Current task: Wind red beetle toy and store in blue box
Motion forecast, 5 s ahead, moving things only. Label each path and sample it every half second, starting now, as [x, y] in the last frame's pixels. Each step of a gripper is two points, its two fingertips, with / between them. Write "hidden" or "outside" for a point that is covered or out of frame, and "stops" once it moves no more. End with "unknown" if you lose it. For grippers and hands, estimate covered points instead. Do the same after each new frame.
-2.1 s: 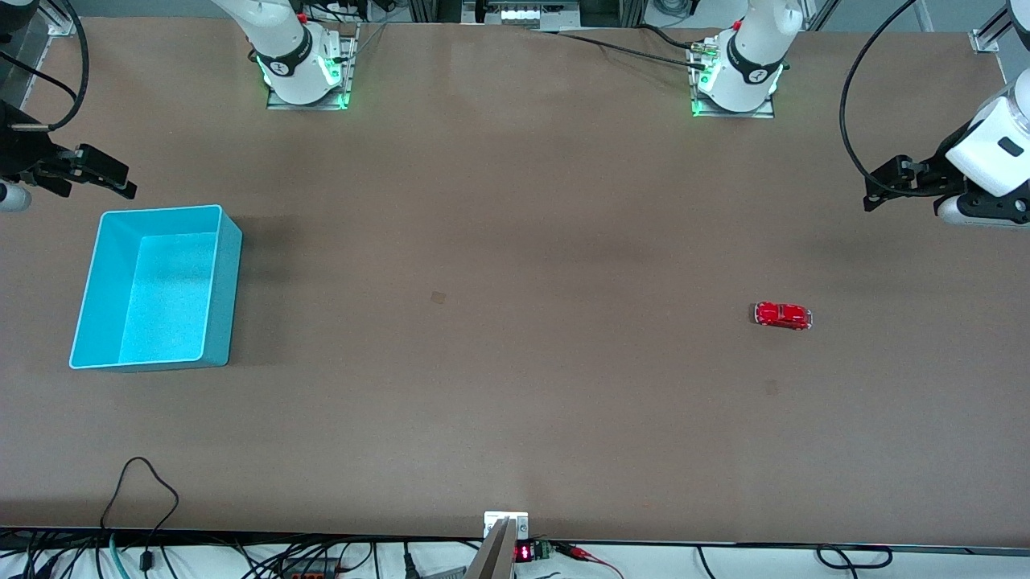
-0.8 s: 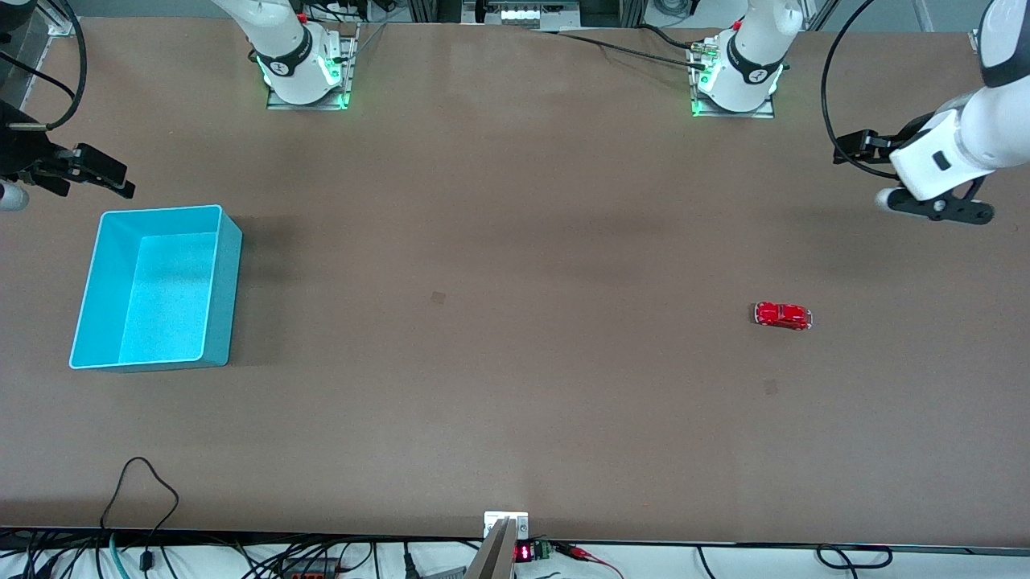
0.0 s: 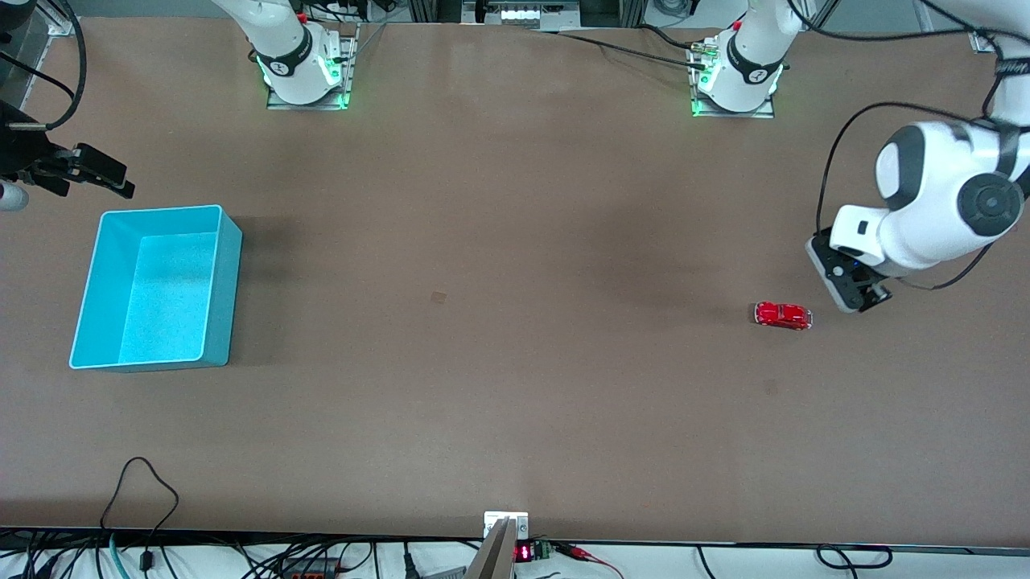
red beetle toy car: [782, 315] [782, 315] [782, 315] [785, 315] [792, 315] [852, 314] [864, 315] [860, 315] [722, 305] [557, 294] [392, 282]
robot's left gripper: [816, 254]/[841, 296] [797, 287]/[806, 329] [790, 292]/[795, 328] [783, 304]/[785, 323] [793, 304]/[795, 323] [855, 303]/[857, 321] [865, 304]/[869, 322] [865, 303]/[870, 325] [885, 301]/[894, 342] [930, 269]/[945, 315] [939, 237]/[969, 282]

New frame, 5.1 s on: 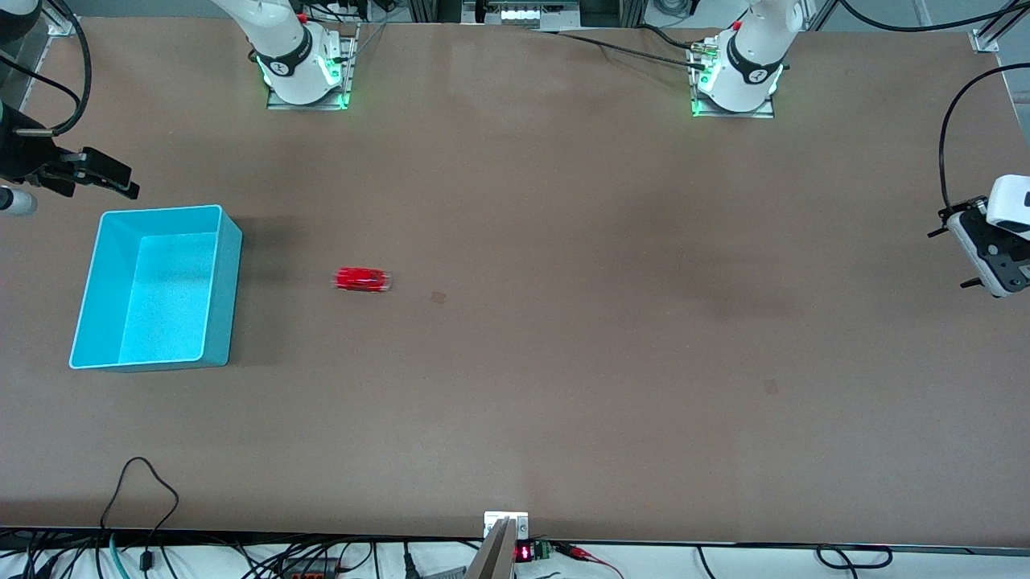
red beetle toy car: [362, 280] [332, 277] [302, 274] [272, 272] stops
robot's left gripper: [934, 235]/[964, 281] [932, 234]/[963, 280] [922, 221]/[960, 261] [846, 194]/[900, 216] [824, 204]/[884, 206] [848, 242]/[909, 240] [854, 193]/[920, 192] stops
robot's right gripper: [76, 191]/[135, 193] [76, 191]/[135, 193] [85, 197]/[143, 199] [104, 220]/[160, 222] [139, 244]/[193, 237] [179, 269]/[225, 250] [212, 282]/[244, 249] [238, 286]/[251, 245] [252, 296]/[256, 255] [270, 298]/[271, 258] [276, 290]/[276, 259]

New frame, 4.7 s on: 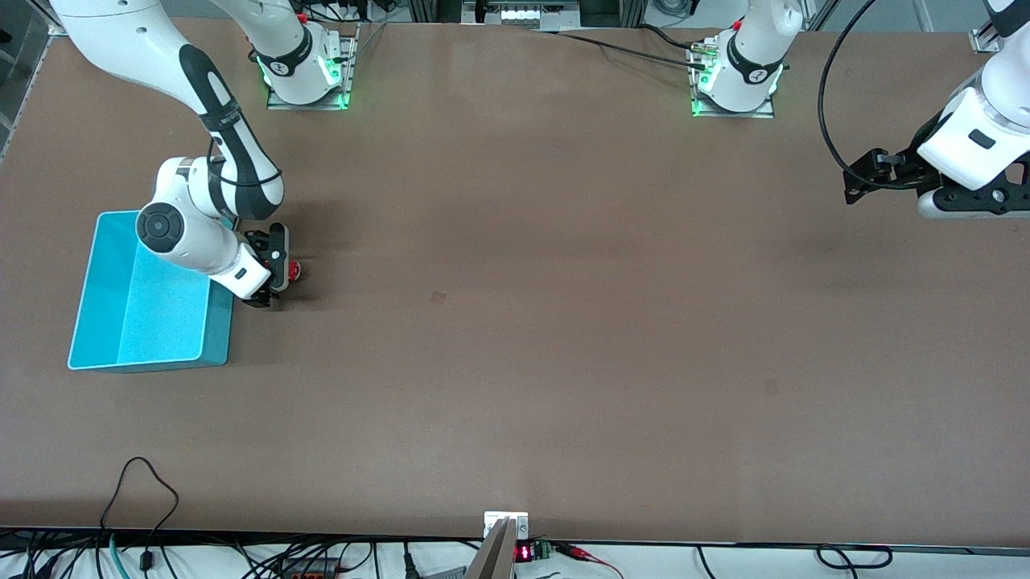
red beetle toy car: [272, 272] [265, 282] [259, 293] [228, 301] [173, 289] [167, 278] [174, 279] stops
robot's right gripper: [273, 296]/[273, 258] [276, 285]/[276, 265] [256, 307]/[265, 285] [220, 312]/[242, 298] [164, 298]/[187, 292] [149, 282]/[170, 281] [168, 282]/[188, 282] [162, 291]/[186, 291] [126, 290]/[168, 286] [92, 267]/[141, 264] [93, 236]/[150, 234]

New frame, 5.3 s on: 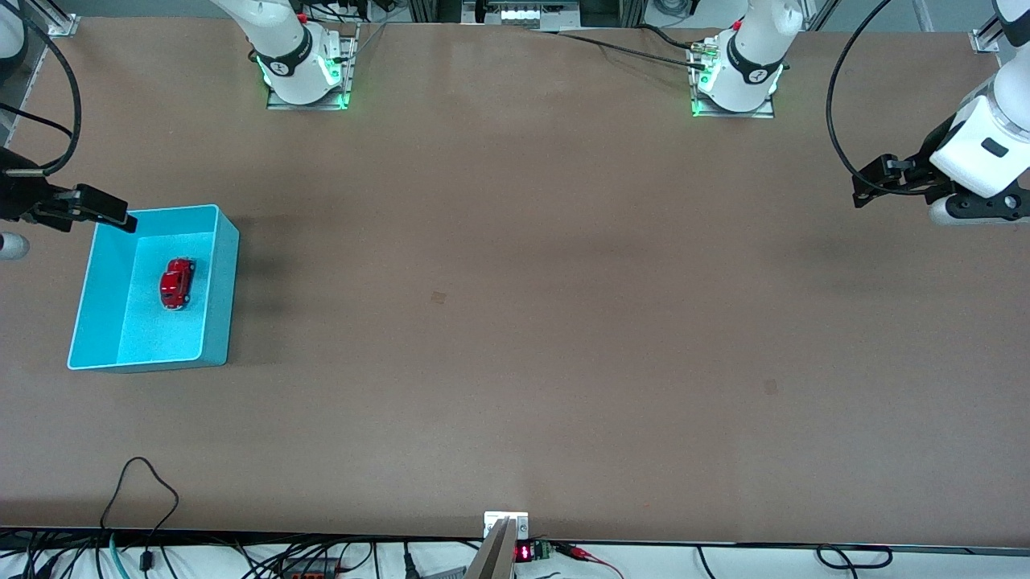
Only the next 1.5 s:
robot's right gripper: [75, 226]/[134, 226] [78, 208]/[137, 212] [73, 198]/[133, 199] [68, 197]/[129, 199]

